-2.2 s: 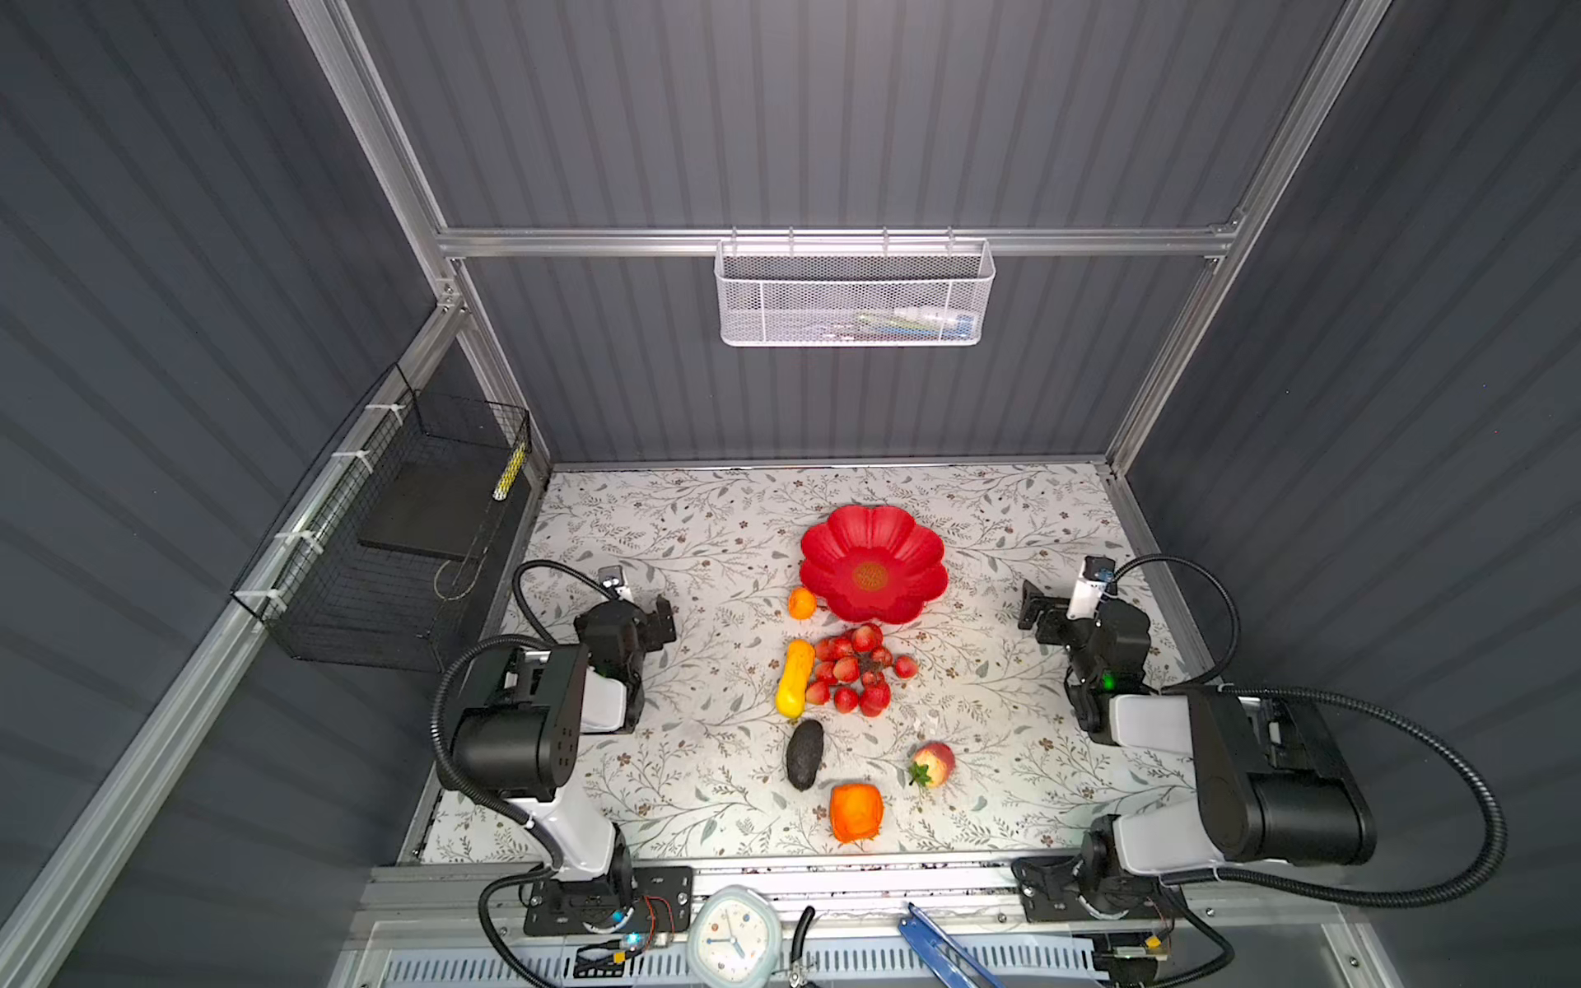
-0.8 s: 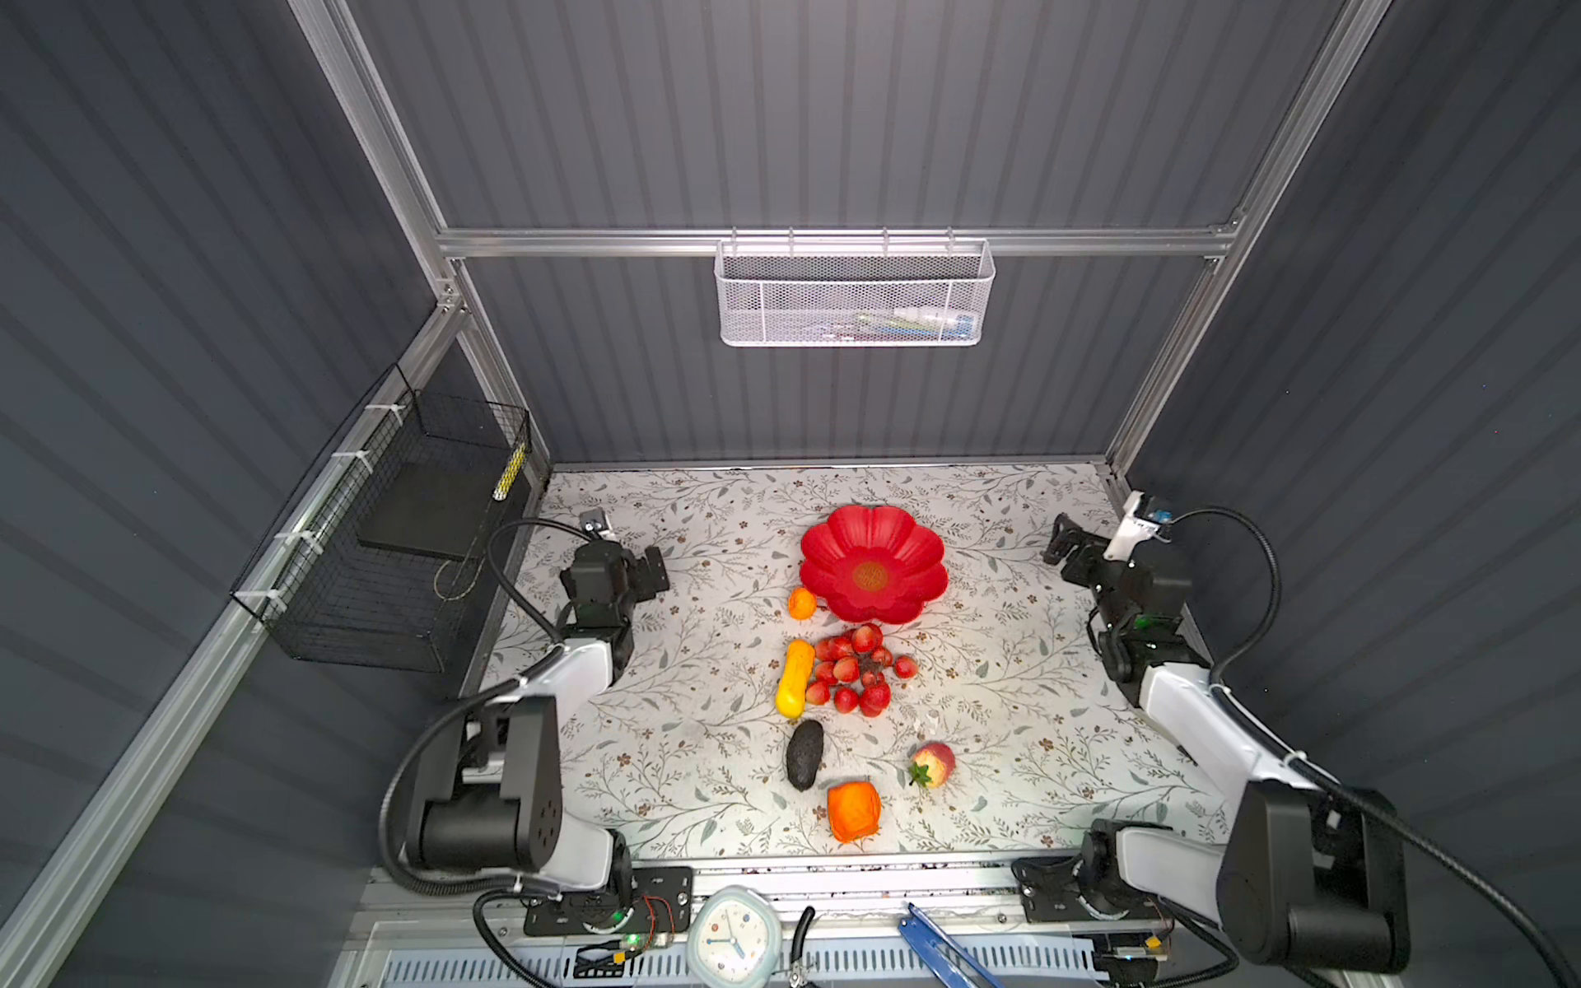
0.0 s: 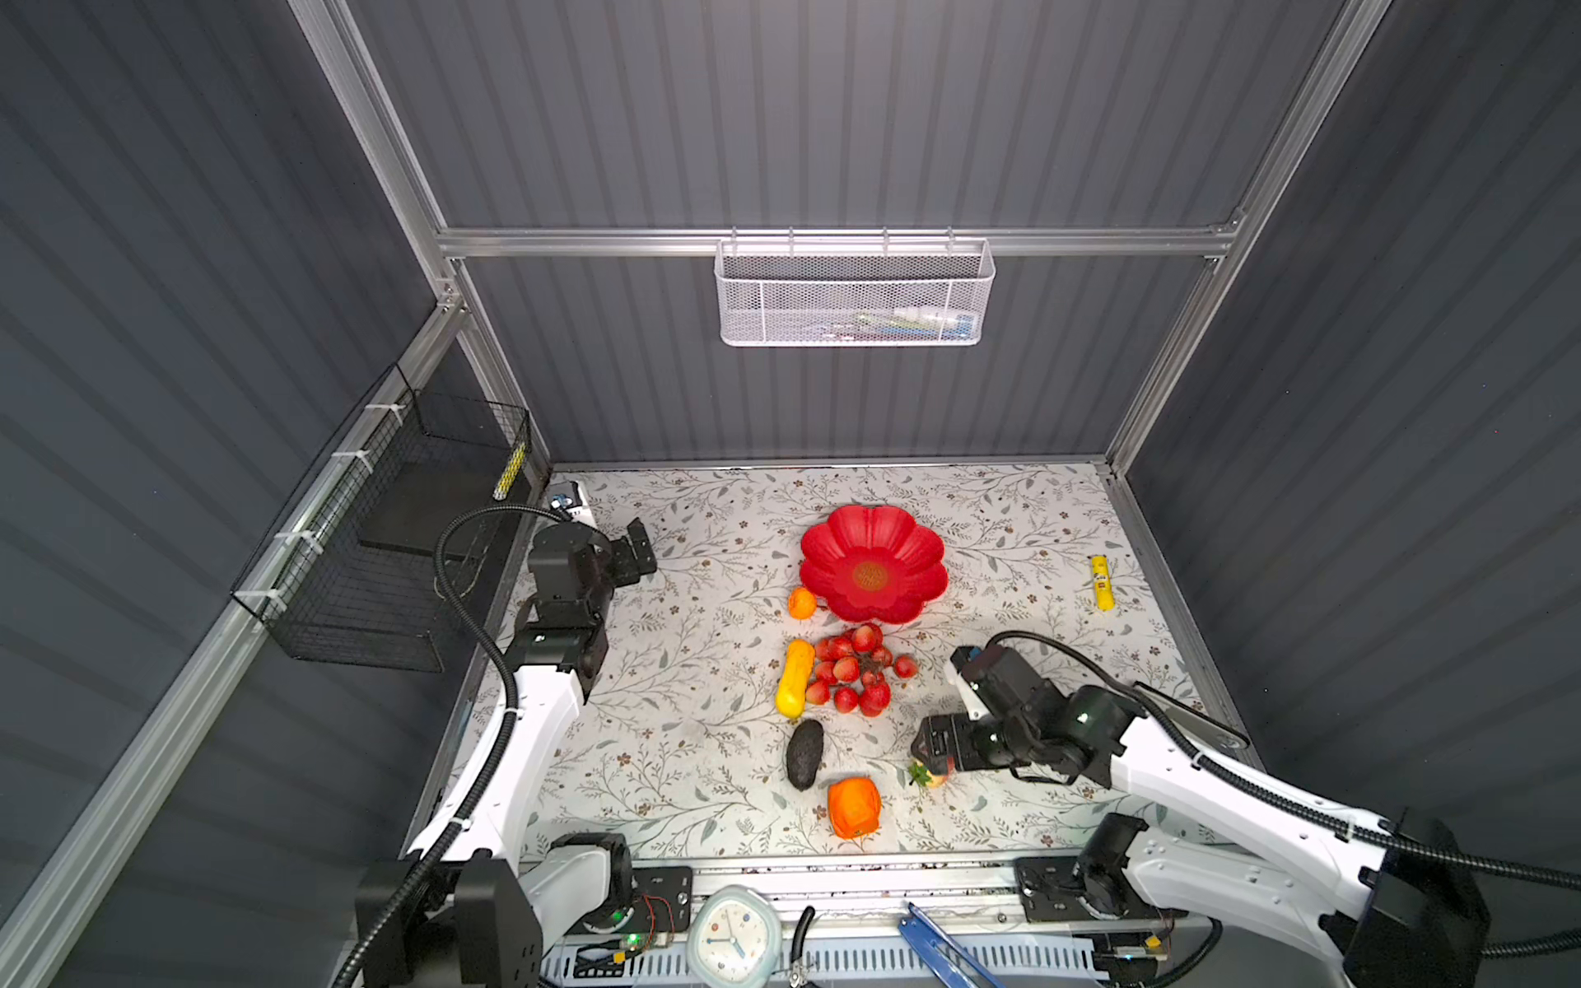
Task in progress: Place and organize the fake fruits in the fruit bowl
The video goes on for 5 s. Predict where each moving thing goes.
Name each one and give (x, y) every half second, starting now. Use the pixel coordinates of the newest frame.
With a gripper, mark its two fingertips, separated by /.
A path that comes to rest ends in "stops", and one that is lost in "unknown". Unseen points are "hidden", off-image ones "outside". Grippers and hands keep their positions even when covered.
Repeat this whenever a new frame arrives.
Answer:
red-yellow peach with green leaf: (931, 763) hidden hidden hidden hidden hidden (877, 558) stops
left gripper: (640, 519)/(610, 534) (640, 516)/(610, 534) (640, 516)/(610, 534) (642, 518)/(611, 535) (647, 522)/(615, 537) (661, 528)/(628, 539) (711, 561)/(681, 563) (789, 616)/(762, 601) (812, 620)/(784, 601) (817, 611)/(791, 595) (815, 608)/(793, 595)
right gripper: (914, 751)/(946, 736) (914, 773)/(941, 751) (917, 743)/(941, 723) (897, 649)/(924, 634) (870, 552)/(900, 545) (861, 559)/(894, 553) (883, 546)/(919, 545) (940, 541)/(971, 547) (962, 545)/(995, 552) (975, 542)/(1009, 550) (984, 540)/(1017, 550)

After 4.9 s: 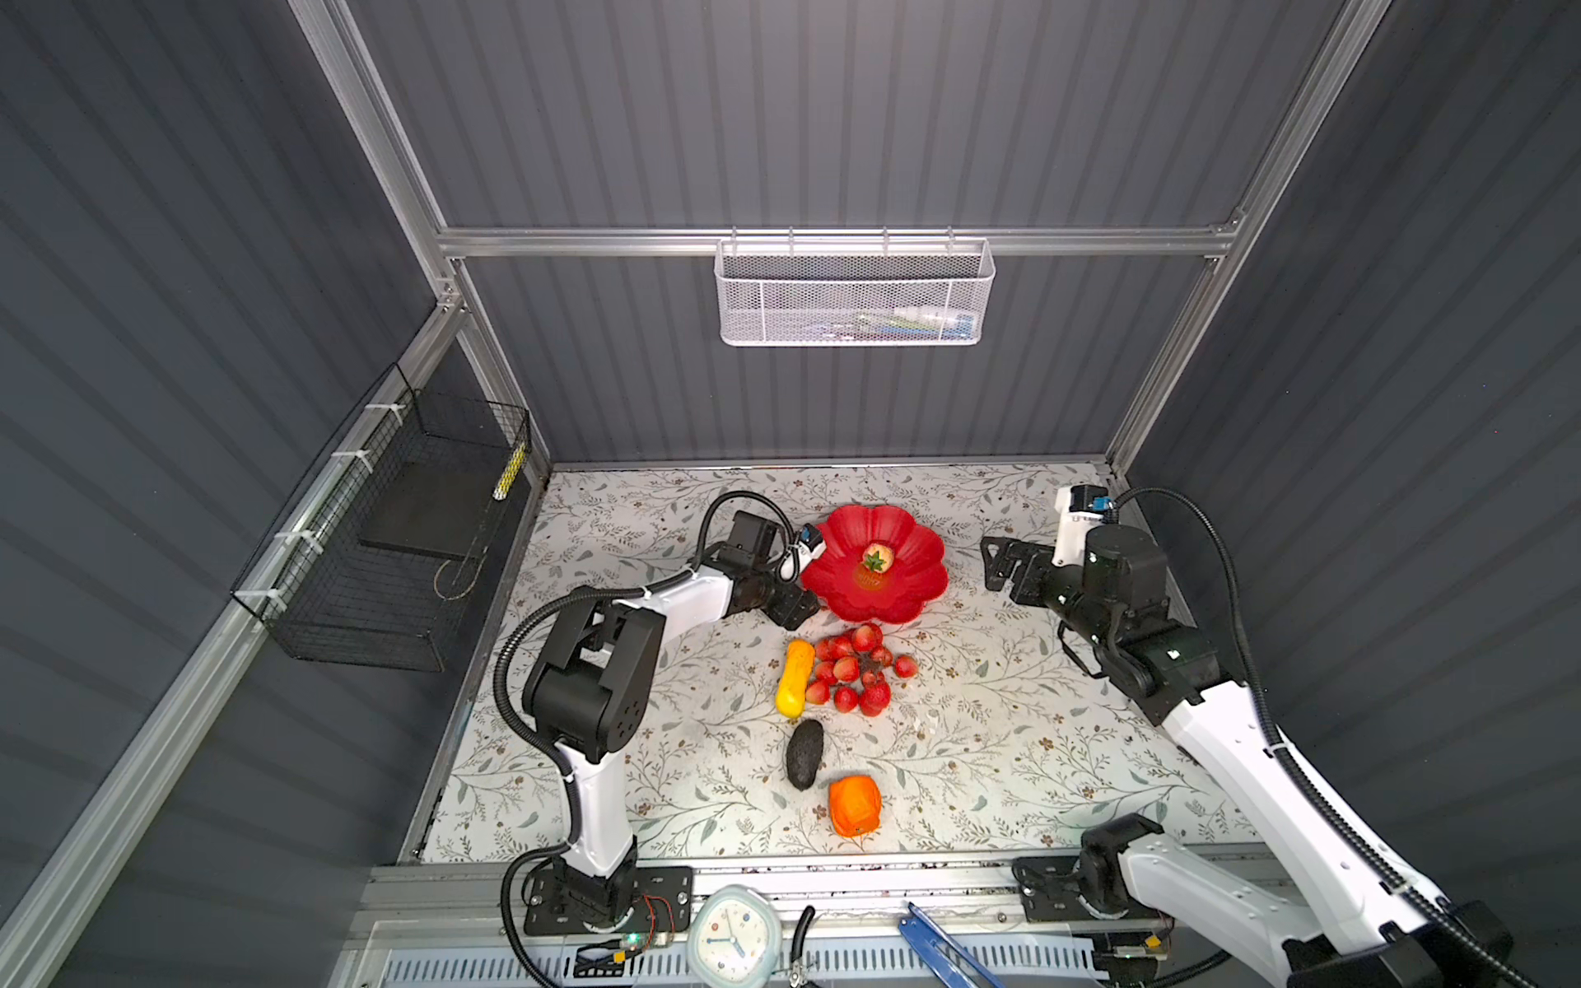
small orange fruit: hidden hidden (778, 613) (824, 570) (869, 569) stops
large orange: (852, 805) (852, 805) (852, 805) (852, 805) (852, 805) (852, 805) (852, 805) (852, 805) (853, 805) (873, 760) (917, 631)
left gripper: (815, 608)/(793, 595) (805, 613)/(784, 599) (788, 622)/(768, 605) (833, 576)/(813, 560) (876, 566)/(856, 554) (868, 549)/(843, 543) (822, 509)/(790, 514) (719, 544)/(686, 551) stops
right gripper: (983, 538)/(1015, 548) (985, 541)/(1017, 551) (983, 541)/(1015, 551) (988, 547)/(1020, 557) (998, 553)/(1030, 563) (975, 573)/(1008, 580) (908, 645)/(943, 641) (849, 782)/(887, 769) (831, 810)/(875, 790) (855, 762)/(895, 747) (905, 630)/(938, 621)

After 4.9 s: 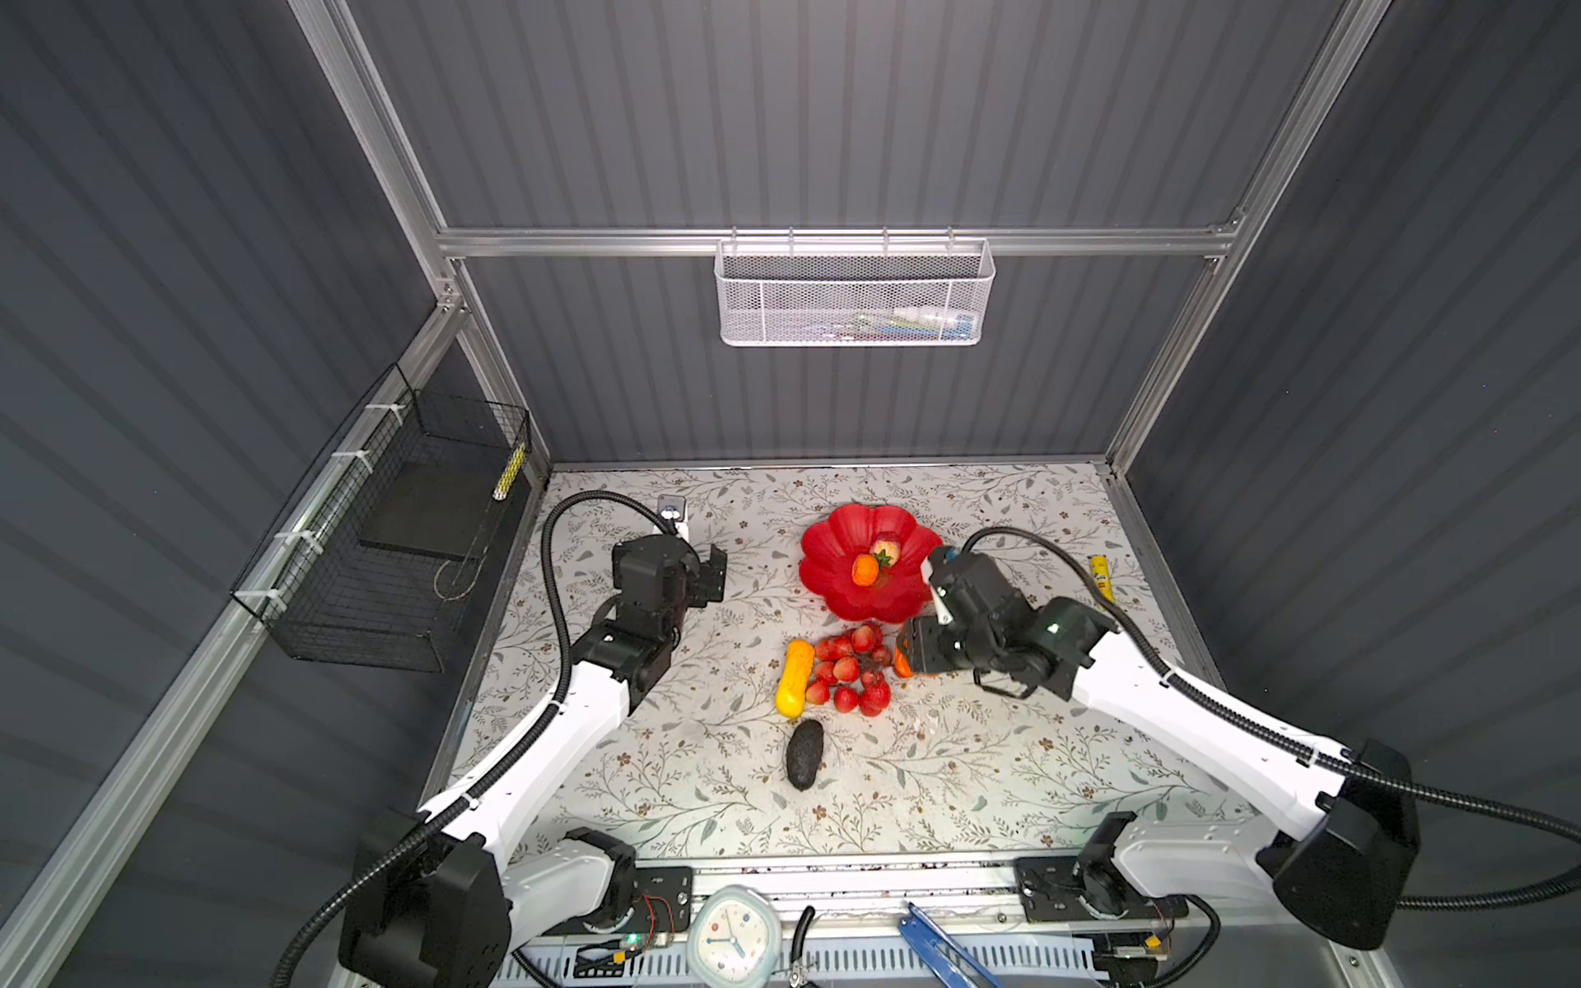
large orange: (917, 652) (917, 562) (906, 573) stops
dark avocado: (803, 753) (803, 753) (803, 753) (803, 753) hidden hidden hidden hidden (845, 556) stops
left gripper: (721, 548)/(689, 556) (730, 555)/(698, 560) (744, 582)/(712, 581) (798, 681)/(765, 675) (821, 746)/(779, 735) (821, 730)/(789, 720) (831, 648)/(801, 639) (853, 559)/(826, 549) (855, 573)/(820, 557) (820, 619)/(783, 607) (811, 652)/(776, 643)
right gripper: (904, 652)/(939, 642) (905, 557)/(935, 550) (892, 562)/(926, 555) (893, 523)/(928, 521) (923, 537)/(956, 537) (936, 537)/(968, 539) (948, 544)/(980, 547) (976, 557)/(1009, 562) (979, 555)/(1011, 562) (971, 545)/(1003, 551) (967, 540)/(999, 548)

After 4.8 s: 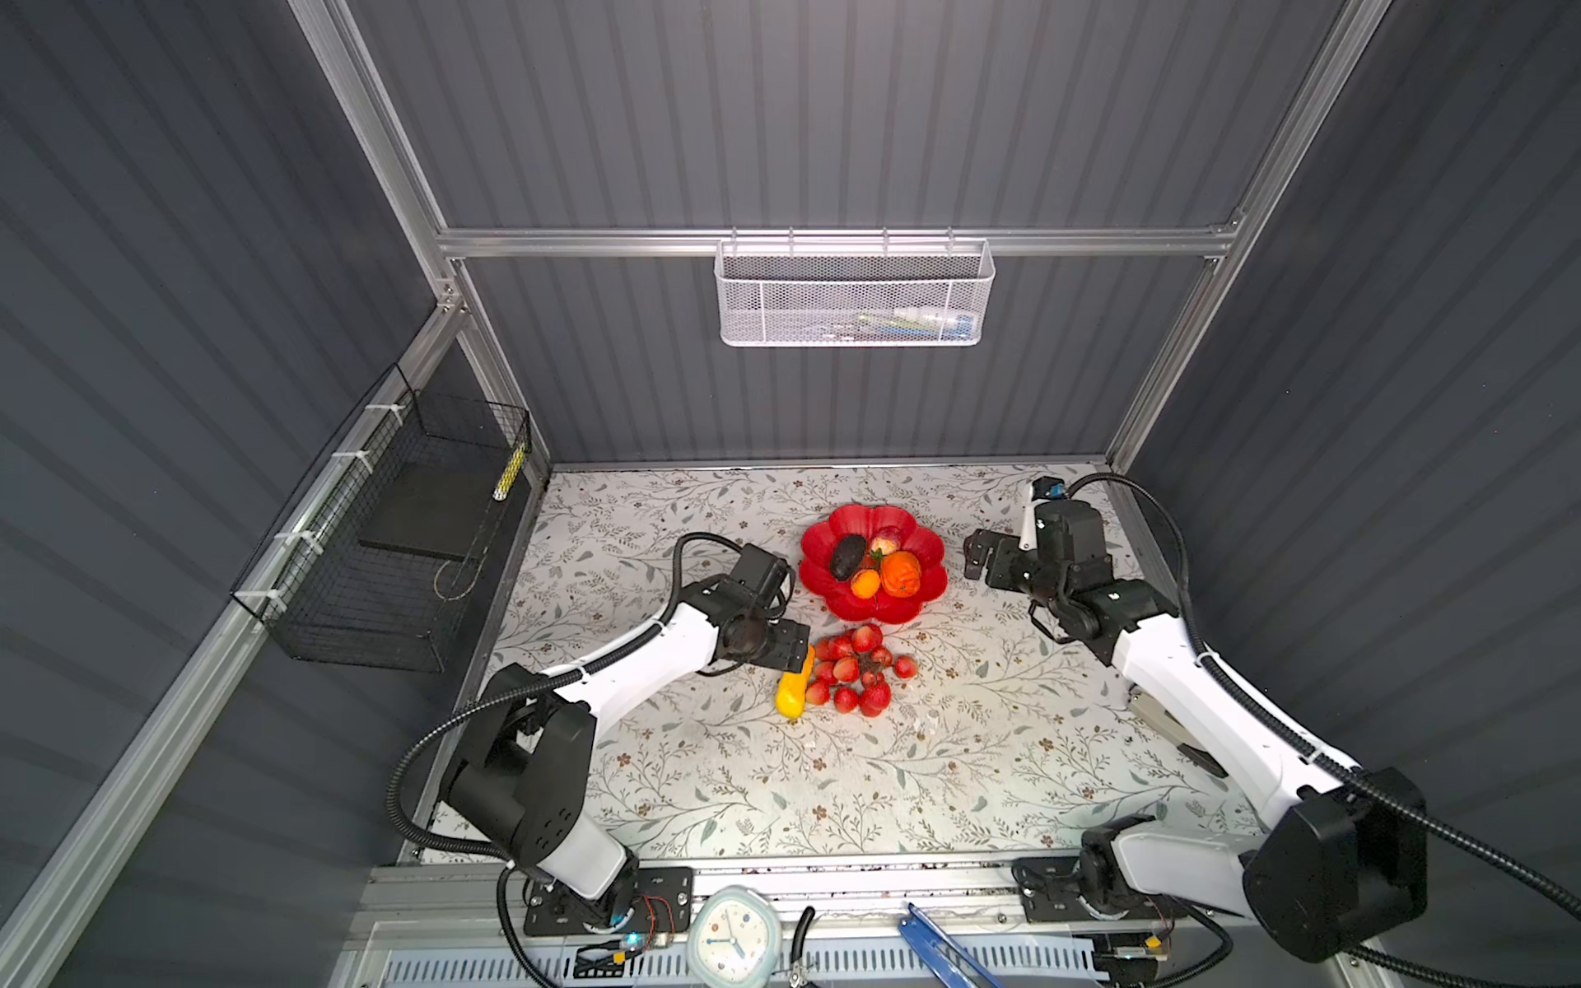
long yellow fruit: (793, 679) (793, 679) (778, 667) (837, 543) (840, 556) stops
bunch of small red fruits: (857, 669) (857, 669) (857, 669) (857, 669) (857, 669) (857, 669) (857, 669) (857, 669) (857, 669) (852, 672) (891, 604)
left gripper: (810, 642)/(773, 632) (813, 672)/(781, 664) (795, 662)/(766, 655) (857, 546)/(827, 536) (860, 556)/(830, 546) (821, 511)/(790, 510) (770, 519)/(738, 524) (737, 553)/(705, 560) stops
right gripper: (966, 538)/(998, 546) (968, 543)/(1000, 551) (968, 543)/(1000, 551) (971, 546)/(1003, 553) (978, 556)/(1010, 563) (938, 580)/(972, 584) (888, 626)/(922, 625) (857, 666)/(888, 661) (865, 667)/(877, 664) (870, 667)/(880, 664) (913, 598)/(923, 598)

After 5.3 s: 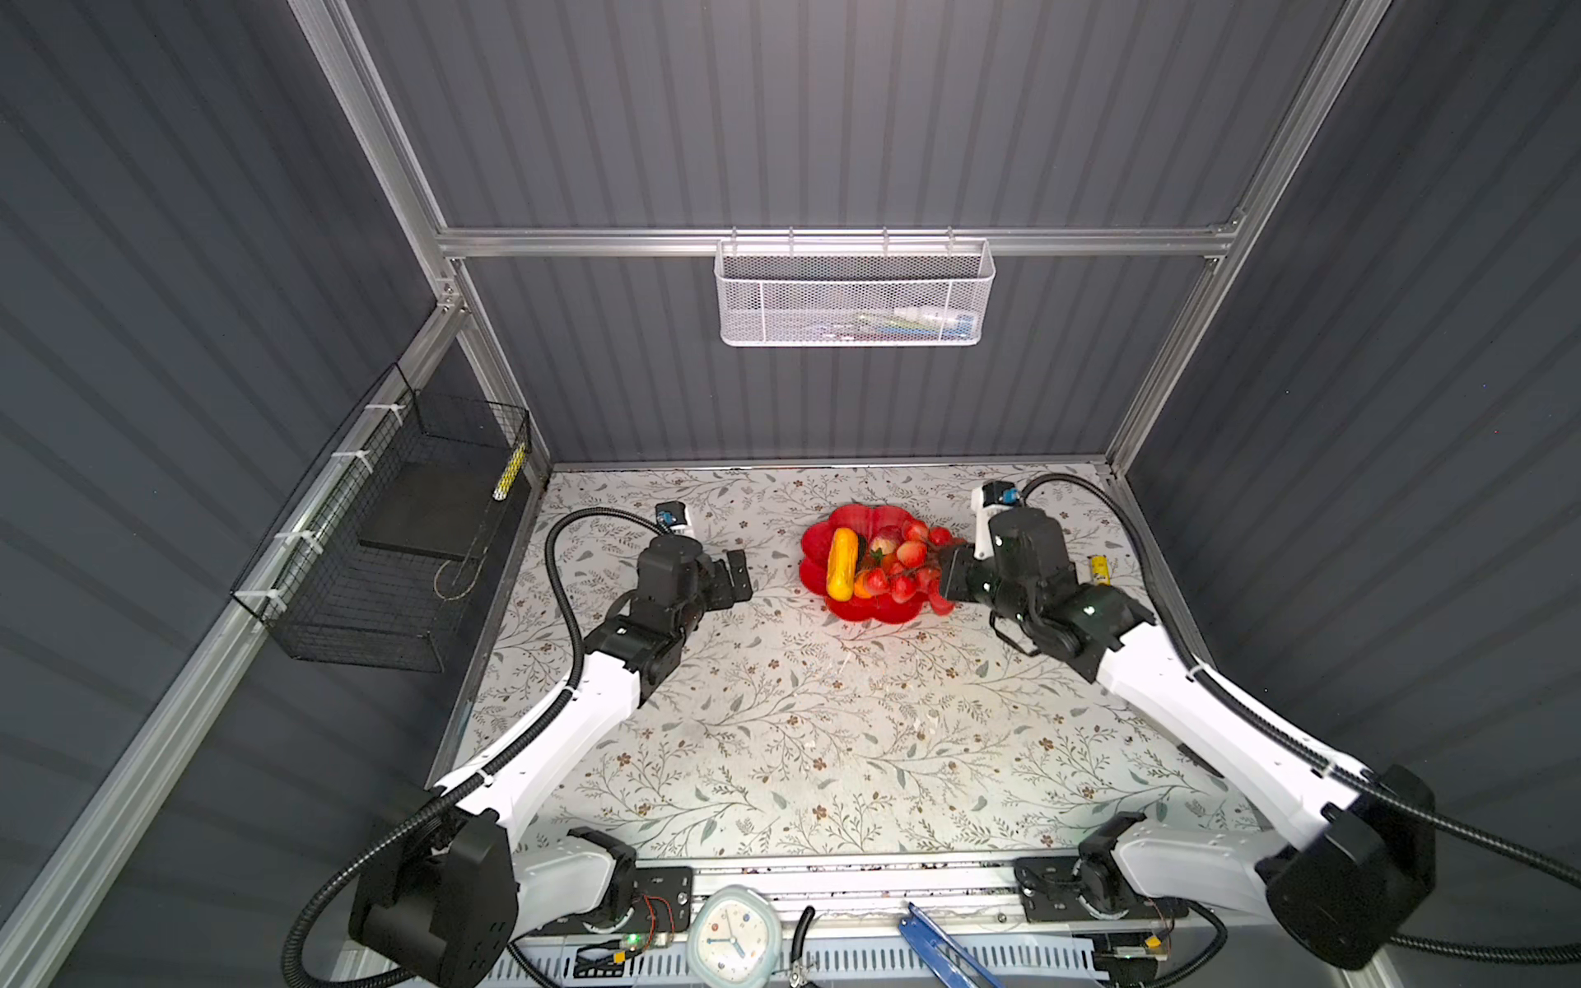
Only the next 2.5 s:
bunch of small red fruits: (912, 568) (885, 512) (867, 525) stops
left gripper: (744, 551)/(711, 558) (766, 558)/(733, 565) (779, 564)/(744, 570) (769, 559)/(736, 566) (740, 560)/(708, 568) (692, 587)/(660, 592)
right gripper: (936, 561)/(946, 563) (906, 504)/(915, 506) (882, 517)/(902, 516) (926, 531)/(955, 534) (990, 547)/(1020, 557) (1019, 571)/(1049, 585)

